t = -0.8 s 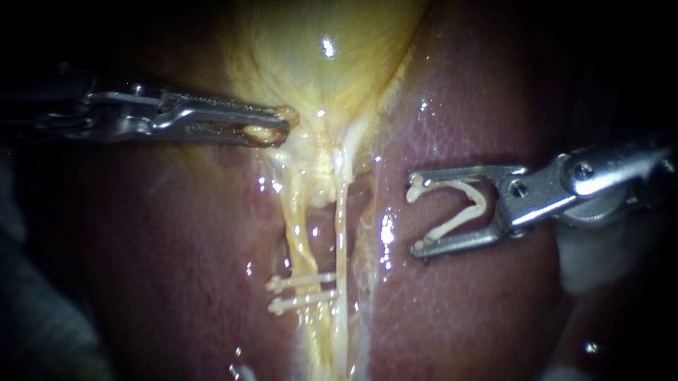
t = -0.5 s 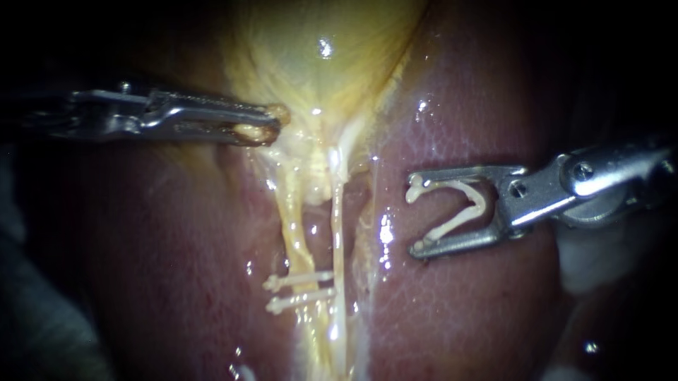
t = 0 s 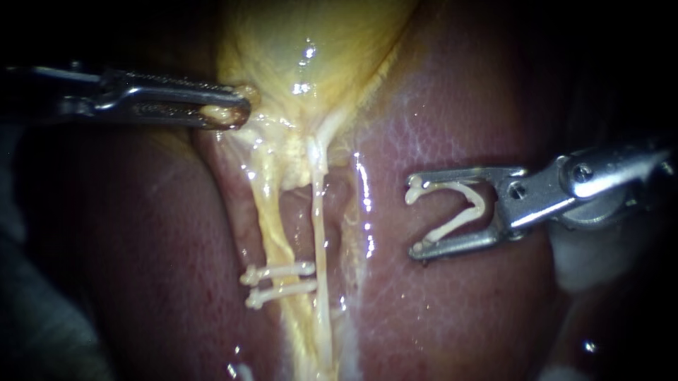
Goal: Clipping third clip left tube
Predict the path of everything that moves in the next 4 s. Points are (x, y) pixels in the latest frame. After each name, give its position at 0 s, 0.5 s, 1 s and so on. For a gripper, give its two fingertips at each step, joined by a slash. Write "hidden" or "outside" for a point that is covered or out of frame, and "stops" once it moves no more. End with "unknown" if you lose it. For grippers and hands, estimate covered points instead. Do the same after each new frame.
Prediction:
white surgical clip: (448, 212) (411, 233) (362, 237) (341, 229) (325, 220) (303, 222) (278, 226) (268, 214) (266, 211)
right gripper: (409, 181)/(411, 253) (372, 201)/(374, 274) (328, 208)/(325, 279) (308, 203)/(306, 262) (294, 197)/(293, 244) (283, 200)/(268, 244) (246, 212)/(243, 250) (230, 201)/(229, 236) (226, 202)/(227, 233)

